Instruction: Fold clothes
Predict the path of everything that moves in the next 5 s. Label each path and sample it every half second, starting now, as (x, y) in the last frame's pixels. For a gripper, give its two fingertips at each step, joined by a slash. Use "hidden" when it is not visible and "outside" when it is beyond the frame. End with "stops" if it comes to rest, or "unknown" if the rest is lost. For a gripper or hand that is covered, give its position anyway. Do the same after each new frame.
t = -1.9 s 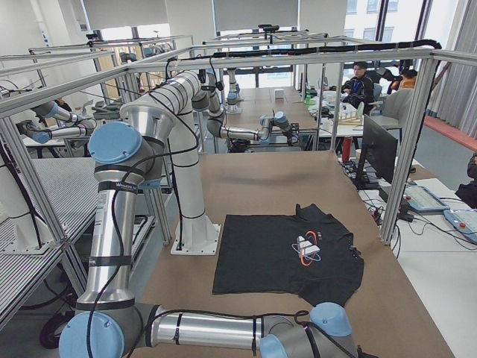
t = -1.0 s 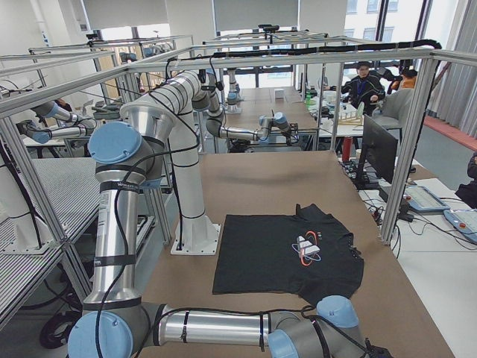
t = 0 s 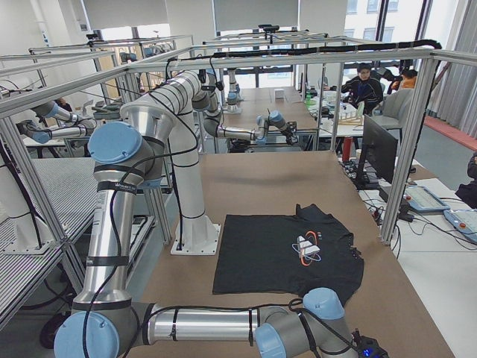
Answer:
left gripper: (290, 145)/(293, 144) (292, 147)/(295, 147) (293, 150)/(296, 150) (301, 157)/(304, 156) (309, 165)/(313, 164) (318, 172)/(322, 170) (328, 178)/(331, 176) stops
right gripper: outside outside outside outside (362, 339)/(371, 336) (359, 334)/(368, 331) (356, 329)/(364, 325) (345, 327)/(352, 324) (338, 325)/(344, 323) (334, 322)/(339, 320) (332, 307)/(336, 306)

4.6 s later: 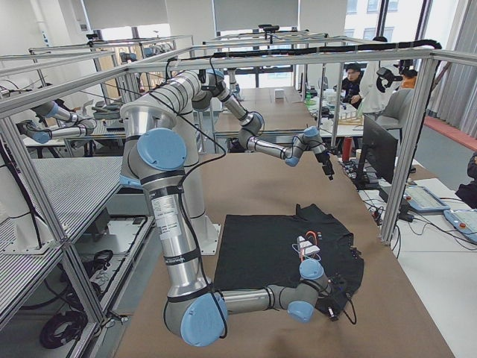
left gripper: (329, 181)/(333, 179) (329, 181)/(333, 179) (329, 181)/(333, 179) (329, 181)/(333, 179) (329, 181)/(333, 179) (329, 181)/(333, 180) (323, 190)/(326, 188) (315, 201)/(319, 199) (313, 205)/(317, 203) (312, 207)/(316, 205) (312, 209)/(315, 207)
right gripper: (333, 321)/(338, 319) (332, 301)/(336, 300) (331, 282)/(334, 281) (329, 264)/(332, 263) (327, 261)/(331, 259) (326, 260)/(331, 258) (329, 260)/(334, 257) (333, 260)/(338, 257) stops

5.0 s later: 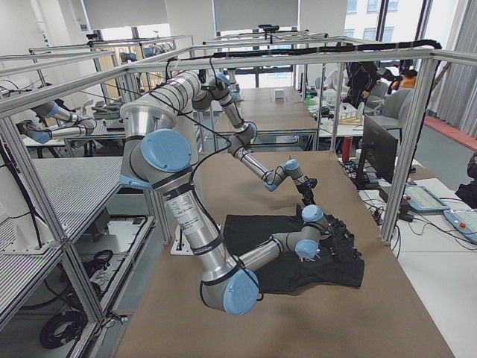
left gripper: (312, 209)/(315, 207) (311, 205)/(314, 204) (311, 202)/(313, 201) (310, 199)/(312, 198) (313, 204)/(315, 204) (316, 211)/(318, 210) (319, 218)/(322, 217) (323, 225)/(326, 223) (316, 219)/(320, 217) (303, 206)/(307, 204) (290, 200)/(293, 199)
right gripper: (334, 263)/(339, 260) (334, 263)/(339, 260) (333, 263)/(339, 260) (333, 263)/(338, 260) (331, 265)/(337, 263) (330, 267)/(335, 265) (329, 269)/(334, 267) (329, 270)/(334, 268) (321, 270)/(326, 267) (308, 268)/(314, 265) (290, 271)/(296, 268)

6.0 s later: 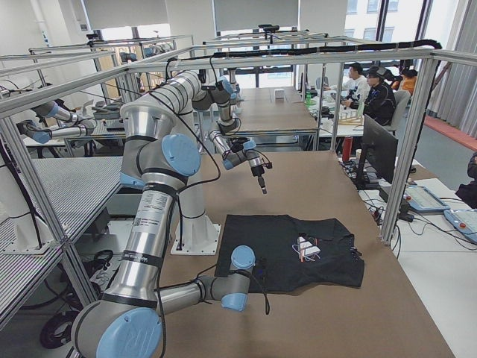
left gripper: (263, 194)/(267, 193) (263, 195)/(266, 194) (262, 195)/(266, 195) (262, 196)/(265, 195) (262, 196)/(265, 195) (262, 196)/(265, 195) (260, 197)/(263, 195) (251, 201)/(255, 199) (241, 207)/(246, 204) (232, 212)/(236, 209) (230, 214)/(234, 211)
right gripper: (251, 283)/(257, 280) (241, 287)/(247, 284) (231, 290)/(237, 287) (222, 292)/(228, 289) (218, 293)/(224, 290) (214, 293)/(220, 290) (213, 294)/(219, 291) stops

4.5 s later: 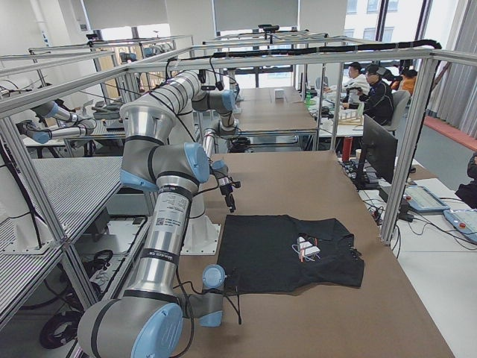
black printed T-shirt: (286, 254) (286, 254) (286, 254) (286, 254) (286, 254) (277, 250) (265, 245) (254, 241) (258, 242) (265, 241) (272, 240)
left gripper: (231, 213)/(236, 210) (230, 214)/(234, 211) (229, 216)/(232, 213) (228, 217)/(231, 214) (228, 217)/(231, 216) (225, 207)/(227, 206) (220, 193)/(223, 192) (217, 180)/(219, 180) (226, 182)/(229, 181) (239, 182)/(241, 181) (252, 182)/(254, 181)
right gripper: (214, 293)/(216, 292) (214, 293)/(216, 292) (214, 293)/(216, 292) (214, 292)/(217, 292) (215, 291)/(217, 290) (211, 277)/(213, 277) (204, 259)/(207, 258) (198, 242)/(202, 242) (208, 242)/(211, 242) (228, 239)/(232, 239) (250, 236)/(253, 236)

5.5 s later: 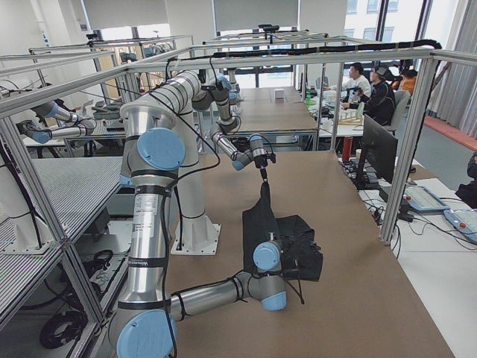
black printed T-shirt: (279, 239) (282, 240) (284, 241) (286, 242) (288, 243) (290, 244) (294, 248) stops
left gripper: (265, 182)/(267, 181) (279, 188)/(281, 187) (289, 194)/(291, 193) (296, 197)/(298, 196) (297, 196)/(299, 196) (299, 197)/(301, 196) (301, 198)/(305, 195) (302, 195)/(307, 192) (303, 192)/(308, 189) stops
right gripper: (271, 233)/(274, 233) (288, 231)/(291, 231) (303, 239)/(306, 239) (314, 245)/(317, 245) (319, 247)/(322, 247) (322, 248)/(326, 248) (317, 251)/(323, 250) (303, 261)/(310, 259) (290, 271)/(297, 269) (277, 279)/(284, 277) (271, 283)/(277, 281)

